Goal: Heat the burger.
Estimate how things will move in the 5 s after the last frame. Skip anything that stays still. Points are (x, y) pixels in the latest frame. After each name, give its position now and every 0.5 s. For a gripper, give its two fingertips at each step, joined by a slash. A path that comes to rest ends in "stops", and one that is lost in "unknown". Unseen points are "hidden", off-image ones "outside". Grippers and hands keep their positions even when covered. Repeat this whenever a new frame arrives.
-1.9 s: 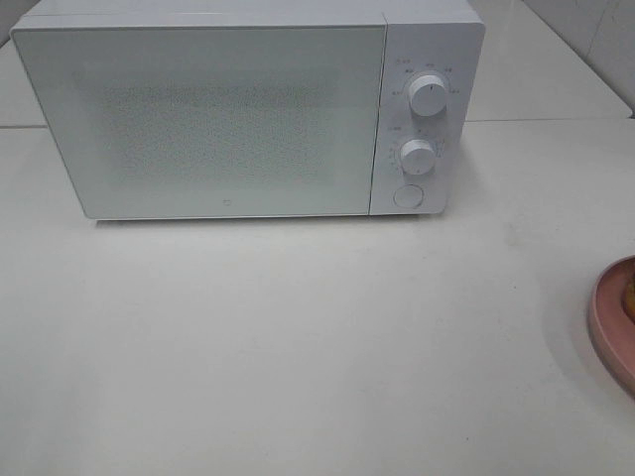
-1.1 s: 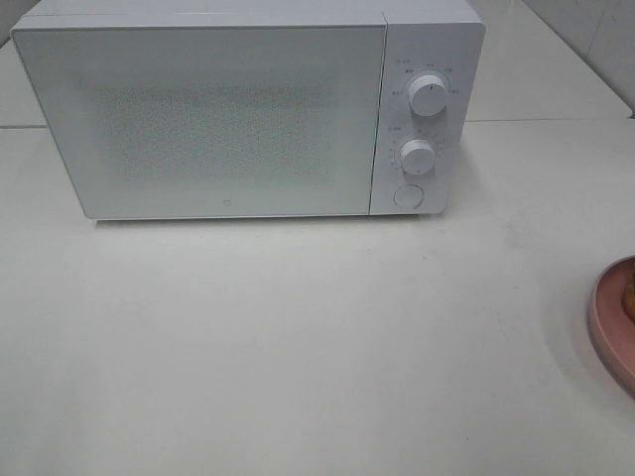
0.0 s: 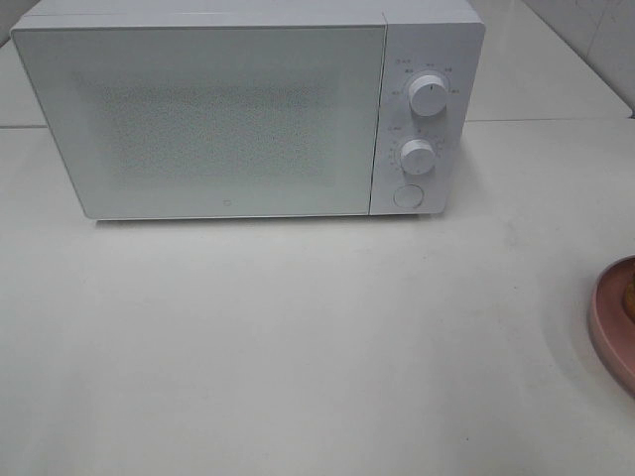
black robot gripper: outside (573, 107)/(579, 103) (533, 131)/(541, 126) (471, 172)/(479, 167) (435, 205)/(443, 202) (436, 210)/(444, 207) (457, 217)/(459, 223) (451, 223)/(451, 231) (429, 222)/(429, 229) (412, 218)/(412, 225) (393, 209)/(393, 216)

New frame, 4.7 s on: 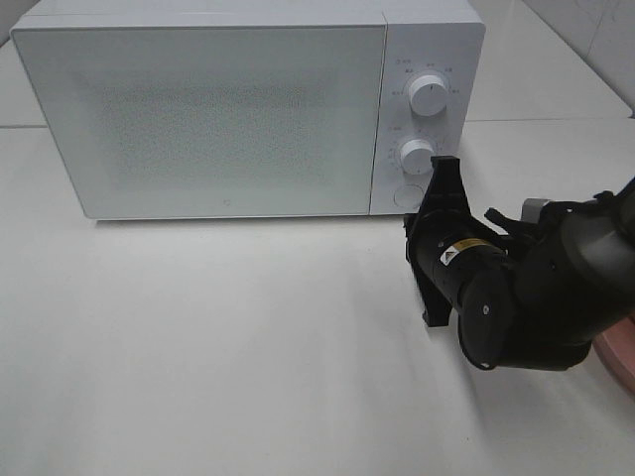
white microwave door: (210, 123) (210, 123) (210, 123) (210, 123) (210, 123) (210, 123) (193, 147) (164, 188) (119, 217) (69, 243) (69, 243)
black robot gripper: (406, 215)/(406, 222) (396, 203)/(396, 209) (402, 191)/(402, 198) (406, 191)/(406, 198) (404, 193)/(404, 200) (400, 192)/(400, 199) (399, 191)/(399, 198) (399, 191)/(399, 197) (399, 192)/(400, 199) (400, 194)/(401, 201) (395, 207)/(398, 213)

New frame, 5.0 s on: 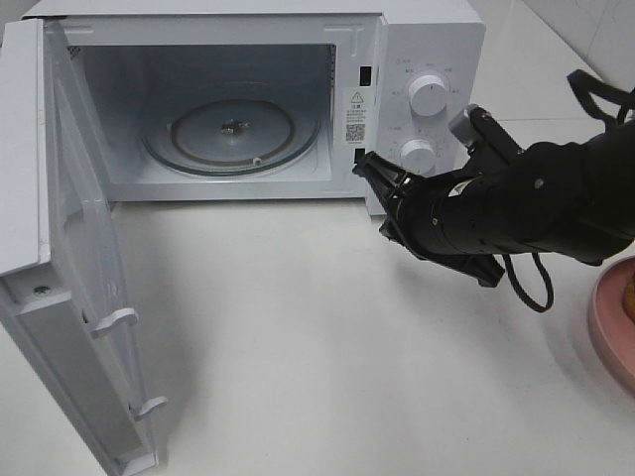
black robot gripper: (395, 207)/(398, 213) (432, 270)/(438, 274) (469, 333)/(478, 336) (521, 331)/(538, 330) (555, 345)/(610, 332) (564, 364)/(633, 338) (572, 369)/(633, 343) (571, 376)/(633, 349) (563, 396)/(633, 365) (565, 400)/(632, 370) (586, 393)/(621, 376)

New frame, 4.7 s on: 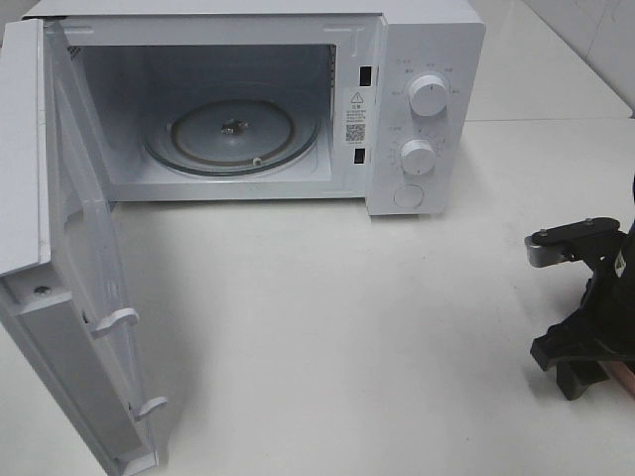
pink plate: (633, 329) (633, 333) (633, 331) (633, 326) (633, 323) (633, 316) (629, 315) (605, 319) (564, 329) (527, 326) (475, 319)
burger: hidden hidden hidden hidden hidden hidden hidden (587, 256) (548, 275) (505, 287) (438, 281)
black robot gripper: (573, 398)/(626, 373) (594, 390)/(617, 378) (610, 384)/(619, 377) (620, 380)/(628, 373) (619, 384)/(627, 376) (614, 376)/(622, 367) (605, 371)/(612, 360) (594, 360)/(599, 345) (576, 344)/(579, 325) (559, 334)/(561, 313) (505, 323)/(505, 303)

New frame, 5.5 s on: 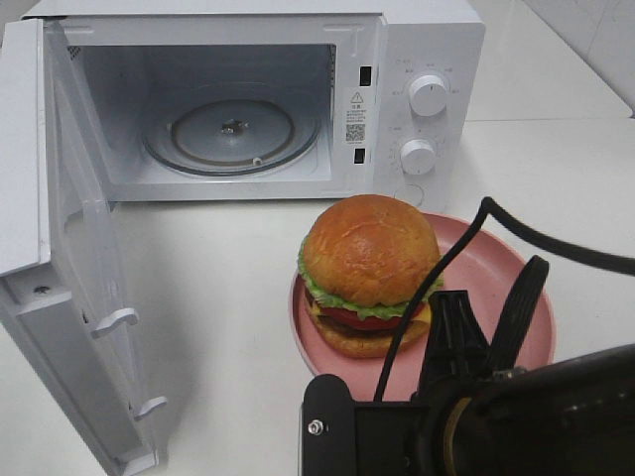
pink plate: (423, 312) (396, 296) (370, 280) (346, 267) (330, 250) (316, 225) (290, 199) (260, 172) (244, 153) (237, 144) (236, 141)
burger: (370, 275) (346, 264) (321, 254) (300, 246) (291, 226) (279, 201) (254, 173) (225, 145) (212, 125) (207, 115) (205, 112)
black robot gripper: (450, 312)/(449, 293) (430, 286)/(429, 267) (409, 260)/(408, 241) (393, 237)/(391, 218) (391, 218)/(389, 200) (378, 198)/(376, 180) (345, 171)/(343, 155) (307, 144)/(305, 128) (287, 121)/(286, 106) (274, 111)/(273, 96) (265, 109)/(264, 95)

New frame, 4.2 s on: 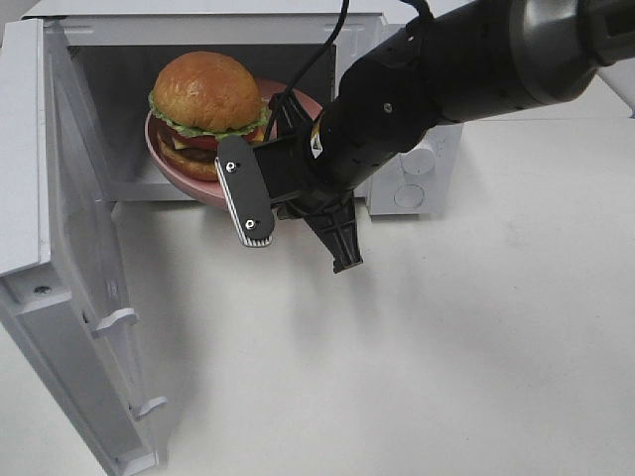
pink plate: (238, 146) (237, 143) (235, 139) (233, 135) (231, 131) (230, 130) stops
burger: (207, 117) (206, 114) (205, 111) (202, 107) (199, 104) stops
black robot gripper: (280, 112)/(279, 97) (271, 110)/(270, 96) (262, 108)/(261, 94) (254, 108)/(253, 95) (248, 108)/(247, 96) (244, 109)/(243, 96) (240, 114)/(240, 95) (238, 146)/(241, 85) (245, 194)/(248, 81) (263, 216)/(274, 79) (286, 220)/(319, 70)

